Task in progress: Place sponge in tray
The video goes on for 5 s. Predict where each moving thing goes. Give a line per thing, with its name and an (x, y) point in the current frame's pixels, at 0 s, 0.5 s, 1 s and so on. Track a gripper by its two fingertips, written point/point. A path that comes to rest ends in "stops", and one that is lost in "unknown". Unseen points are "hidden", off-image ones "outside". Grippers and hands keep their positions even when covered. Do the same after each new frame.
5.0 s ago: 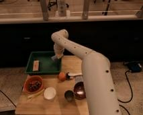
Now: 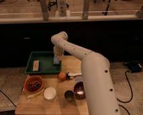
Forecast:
robot's right gripper: (60, 61)/(55, 57) (60, 62)/(54, 56) (62, 63)/(53, 55) stops

